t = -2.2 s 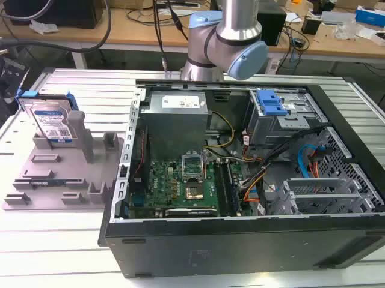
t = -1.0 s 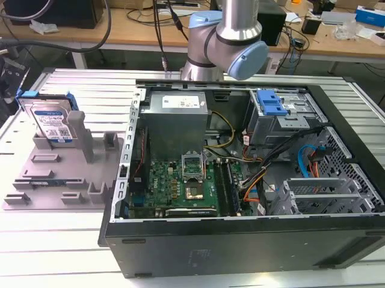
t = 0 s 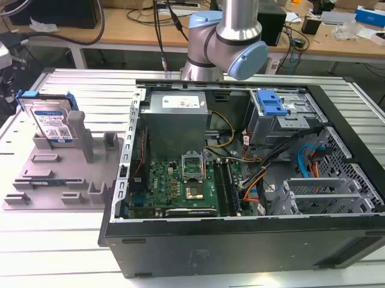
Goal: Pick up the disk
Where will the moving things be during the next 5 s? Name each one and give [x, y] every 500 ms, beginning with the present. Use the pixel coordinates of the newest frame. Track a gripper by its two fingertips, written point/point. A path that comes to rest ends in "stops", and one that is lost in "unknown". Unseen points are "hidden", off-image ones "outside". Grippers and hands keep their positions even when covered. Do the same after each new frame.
black robot gripper: [11, 114]/[18, 106] [9, 113]/[19, 107] [7, 113]/[20, 108] [6, 114]/[21, 109] [4, 115]/[23, 109] [3, 117]/[23, 109] [2, 119]/[23, 108] [2, 122]/[22, 107] [3, 124]/[21, 107] [4, 124]/[20, 106] [7, 122]/[21, 104]

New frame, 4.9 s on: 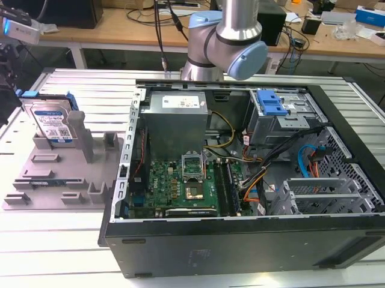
black robot gripper: [5, 124]/[20, 105] [10, 115]/[23, 99] [15, 107]/[26, 92] [19, 102]/[31, 88] [23, 99]/[33, 85] [26, 97]/[35, 83] [25, 98]/[35, 84] [25, 99]/[35, 85] [26, 100]/[36, 87] [27, 102]/[37, 88] [28, 104]/[37, 90]

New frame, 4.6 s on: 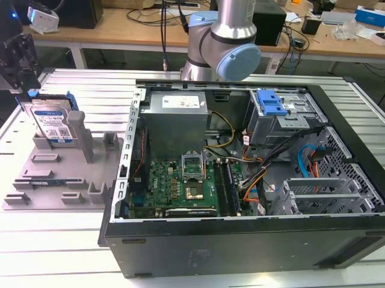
black robot gripper: [27, 103]/[37, 89] [28, 104]/[37, 90] [28, 105]/[38, 92] [29, 107]/[38, 93] [30, 108]/[39, 94] [31, 110]/[39, 96] [31, 111]/[40, 97] [32, 112]/[40, 99] [34, 113]/[40, 101] stops

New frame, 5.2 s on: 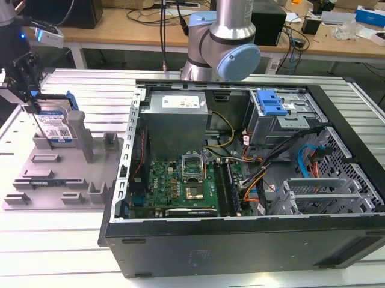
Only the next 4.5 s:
hard disk in blue caddy: [54, 120] [54, 120] [53, 119] [52, 117] [52, 115] [51, 113] [48, 105] [43, 94] [38, 78] [31, 60]
black robot gripper: [35, 113]/[39, 103] [35, 114]/[39, 104] [35, 113]/[39, 103] [34, 111]/[38, 100] [33, 108]/[37, 98] [32, 106]/[36, 96] [27, 97]/[32, 87] [20, 84]/[25, 74] [11, 65]/[16, 55] [1, 43]/[7, 34]

